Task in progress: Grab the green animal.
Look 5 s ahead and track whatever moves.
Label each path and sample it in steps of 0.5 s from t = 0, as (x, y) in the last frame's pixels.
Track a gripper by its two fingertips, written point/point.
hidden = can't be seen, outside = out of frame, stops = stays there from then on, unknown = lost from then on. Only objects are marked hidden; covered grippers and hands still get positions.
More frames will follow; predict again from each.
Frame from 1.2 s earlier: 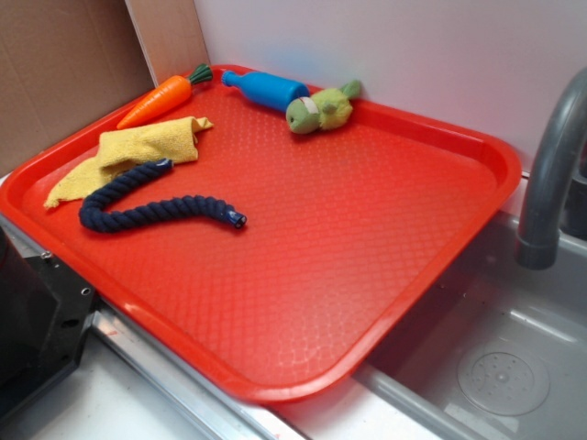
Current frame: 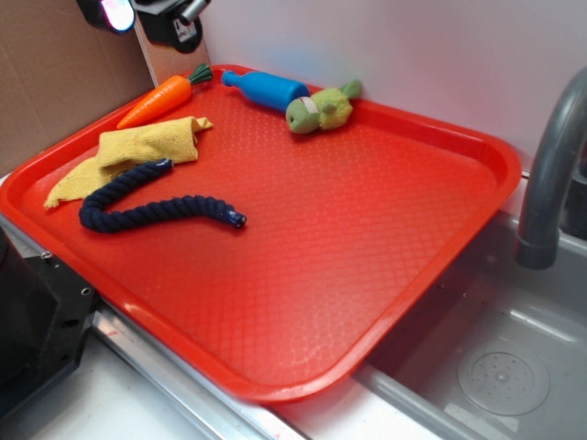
green plush animal: (322, 109) (322, 109) (322, 109) (322, 109) (322, 109) (322, 109) (323, 106) (325, 104) (329, 101) (315, 67) (286, 27)
blue plastic bottle: (269, 91) (269, 91) (269, 91) (269, 91) (269, 91) (269, 91) (269, 91) (271, 90) (275, 78) (260, 93) (242, 115)
robot's right gripper: (137, 30)/(189, 44) (139, 30)/(191, 44) (246, 60)/(287, 83) (290, 99)/(326, 129) (294, 107)/(329, 138) (293, 111)/(332, 140) (291, 112)/(330, 141) (293, 105)/(333, 130) (307, 114)/(343, 137) (304, 118)/(327, 133) (255, 56)/(273, 60)

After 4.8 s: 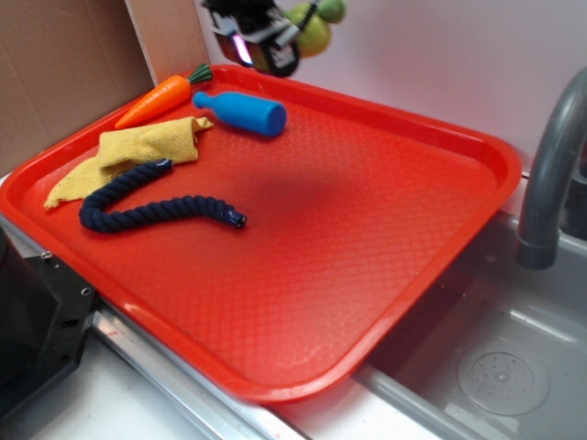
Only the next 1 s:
green plush animal: (298, 34) (279, 27) (297, 44)
blue plastic bottle: (244, 113) (247, 111) (271, 95)
robot's right gripper: (271, 70)/(291, 77) (257, 66)/(274, 70) (262, 77)/(285, 86)

